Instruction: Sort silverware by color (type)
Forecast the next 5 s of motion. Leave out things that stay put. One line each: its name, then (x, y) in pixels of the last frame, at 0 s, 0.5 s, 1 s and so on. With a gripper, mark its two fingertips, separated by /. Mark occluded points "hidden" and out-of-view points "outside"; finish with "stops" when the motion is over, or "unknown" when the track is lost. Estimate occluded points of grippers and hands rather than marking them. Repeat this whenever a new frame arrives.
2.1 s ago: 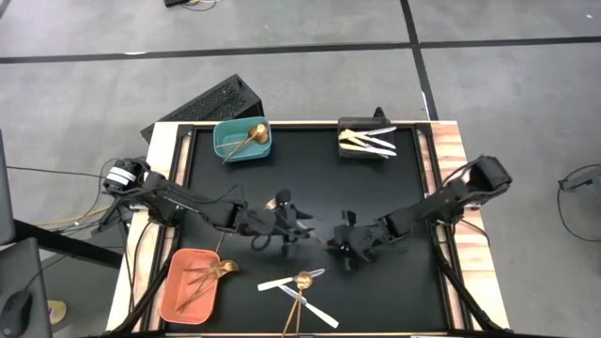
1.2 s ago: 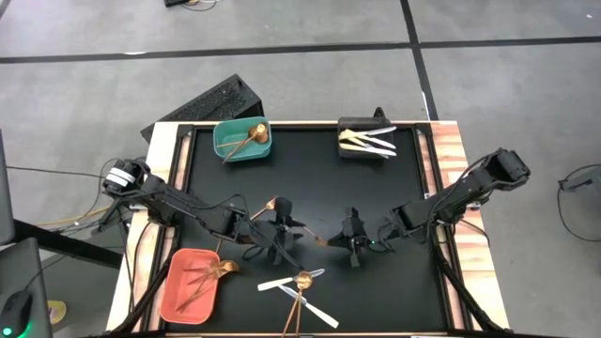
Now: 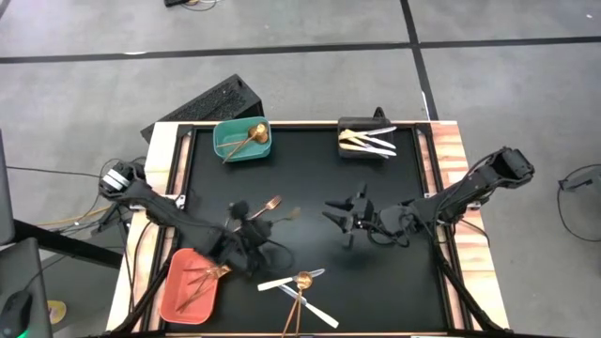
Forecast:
salmon plastic tray: (191, 285) (191, 285) (191, 285) (193, 284) (192, 272) stops
gold fork: (274, 223) (237, 254) (207, 279) (208, 275) (214, 258) (228, 234) stops
gold fork: (210, 269) (210, 269) (210, 269) (212, 269) (214, 259) (227, 258) stops
gold fork: (200, 289) (200, 289) (200, 289) (202, 286) (203, 272) (206, 263) (207, 268) (206, 266) (204, 267) (201, 271) (199, 274)
left gripper: (272, 223)/(271, 227) (236, 254)/(236, 257) (208, 278)/(208, 282) (207, 266)/(214, 275) (201, 259)/(212, 268) (200, 257)/(213, 269) (197, 256)/(209, 268) (193, 258)/(205, 271) (197, 253)/(209, 269) (224, 238)/(241, 258) (230, 239)/(243, 255)

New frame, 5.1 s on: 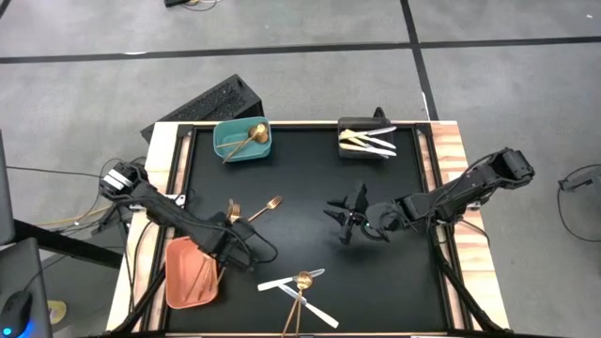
gold fork: (229, 257) (229, 257) (223, 259) (216, 262) (202, 267) (202, 264) (200, 259) (200, 255) (199, 252) (198, 249) (195, 247)
left gripper: (228, 240)/(240, 255) (226, 243)/(237, 255) (222, 252)/(226, 256) (216, 255)/(221, 258) (205, 260)/(209, 264) (203, 258)/(207, 261) (201, 254)/(205, 258) (199, 252)/(203, 256) (197, 251)/(202, 254) (195, 249)/(200, 252) (193, 245)/(204, 251)

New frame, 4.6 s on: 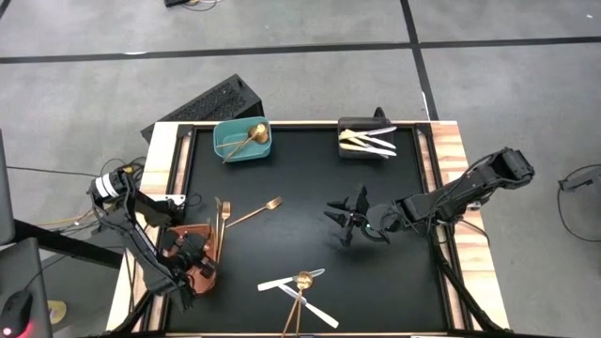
gold fork: (254, 213) (254, 213) (254, 213) (254, 213) (253, 214) (252, 215) (253, 218) (249, 224) (220, 238) (201, 247) (191, 246)
left gripper: (194, 249)/(200, 252) (192, 244)/(205, 251) (200, 233)/(216, 245) (241, 208)/(250, 225) (256, 205)/(260, 219) (252, 212)/(254, 218) (254, 215)/(256, 220) (250, 221)/(252, 225) (220, 236)/(223, 239) (201, 243)/(205, 246) (188, 243)/(198, 248)

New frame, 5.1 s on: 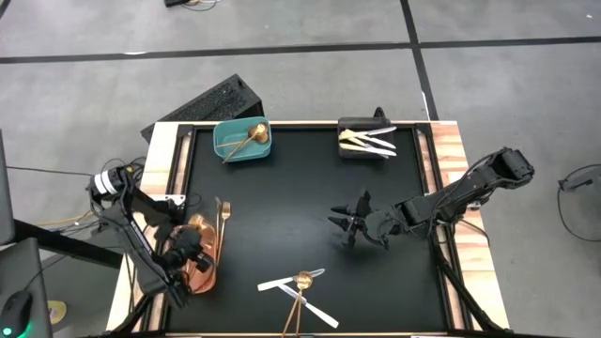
gold fork: (222, 232) (222, 232) (222, 232) (222, 232) (223, 231) (224, 231) (228, 231) (229, 232) (229, 232) (230, 233) (238, 235)
gold fork: (218, 223) (218, 223) (218, 223) (218, 223) (220, 223) (222, 223) (232, 223) (238, 223) (239, 223) (242, 226) (247, 231)
left gripper: (185, 242)/(197, 249) (193, 235)/(210, 245) (206, 224)/(224, 234) (217, 216)/(234, 225) (219, 219)/(232, 226) (220, 222)/(230, 226) (229, 219)/(239, 226) (216, 224)/(231, 236) (226, 222)/(240, 234) (231, 225)/(243, 234) (239, 230)/(247, 236)

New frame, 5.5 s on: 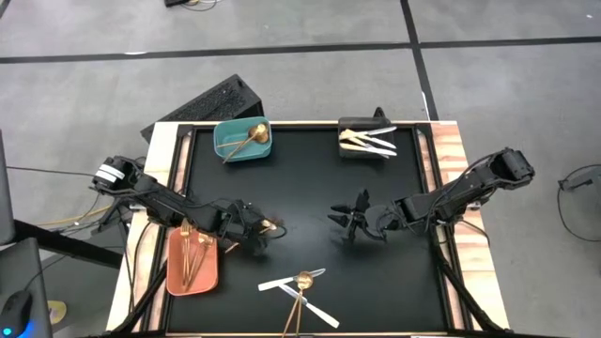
gold fork: (248, 237) (253, 237) (254, 237) (256, 234) (255, 231) (253, 231) (253, 231) (248, 227) (224, 223) (208, 232) (208, 237)
left gripper: (248, 234)/(252, 238) (252, 235)/(255, 240) (254, 233)/(260, 243) (255, 228)/(263, 242) (253, 226)/(259, 237) (251, 227)/(255, 235) (251, 229)/(254, 234) (248, 226)/(251, 229) (223, 221)/(227, 225) (207, 231)/(210, 234) (206, 237)/(210, 240)

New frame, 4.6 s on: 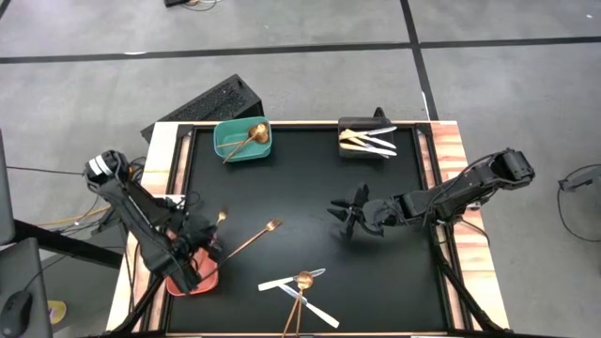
gold fork: (206, 235) (209, 238) (211, 239) (202, 251) (190, 250) (194, 252) stops
left gripper: (204, 234)/(208, 237) (207, 238)/(210, 241) (208, 239)/(212, 242) (200, 249)/(204, 253) (188, 248)/(192, 251) (190, 246)/(198, 250) (192, 243)/(204, 250) (203, 237)/(219, 248) (242, 231)/(254, 245) (248, 233)/(258, 244) (250, 235)/(256, 242)

